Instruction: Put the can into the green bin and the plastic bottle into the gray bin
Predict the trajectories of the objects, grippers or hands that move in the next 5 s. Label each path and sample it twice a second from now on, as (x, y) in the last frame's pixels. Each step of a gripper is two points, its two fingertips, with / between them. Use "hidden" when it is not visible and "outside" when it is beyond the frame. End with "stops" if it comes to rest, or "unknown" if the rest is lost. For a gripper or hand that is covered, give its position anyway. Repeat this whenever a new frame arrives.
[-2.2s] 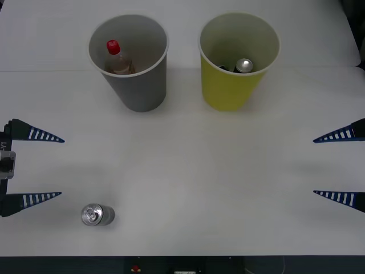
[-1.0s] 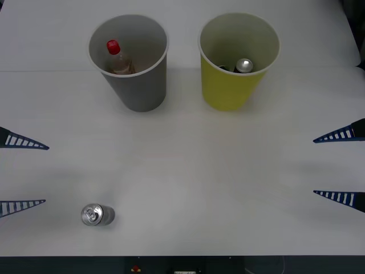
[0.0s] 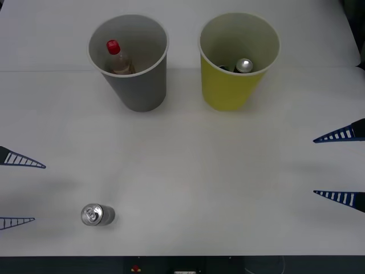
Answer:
black drink can with silver pull-tab top: (98, 215) (98, 215) (98, 215) (98, 215) (98, 215) (97, 214) (96, 213) (98, 210) (112, 202) (132, 184) (162, 159)
robot's left gripper: (35, 216)/(45, 168) (42, 229)/(52, 183) (63, 237)/(70, 194) (86, 237)/(89, 195) (108, 233)/(108, 193) (110, 225)/(109, 200) (110, 214)/(110, 211) (112, 211)/(112, 208) (127, 203)/(128, 200) (149, 184)/(148, 182) (179, 159)/(178, 157)

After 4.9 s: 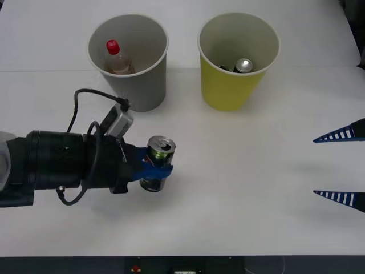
black drink can with silver pull-tab top: (157, 164) (191, 127) (218, 70) (224, 42) (230, 14) hidden hidden hidden hidden hidden hidden
dark can with silver domed base: (241, 74) (241, 74) (241, 74) (241, 74) (241, 74) (239, 71) (237, 68) stops
robot's left gripper: (175, 162)/(174, 160) (208, 127)/(207, 125) (237, 67)/(235, 65) (246, 20)/(244, 18) (247, 9)/(244, 8) (252, 22)/(250, 20) (267, 31)/(242, 16) (258, 32)/(232, 10) (205, 75)/(194, 41) (163, 121)/(158, 80) (121, 161)/(125, 116)

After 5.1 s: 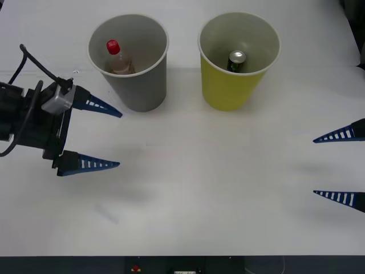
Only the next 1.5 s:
robot's left gripper: (117, 164)/(121, 120) (90, 181)/(97, 135) (71, 187)/(79, 141) (68, 189)/(77, 143)

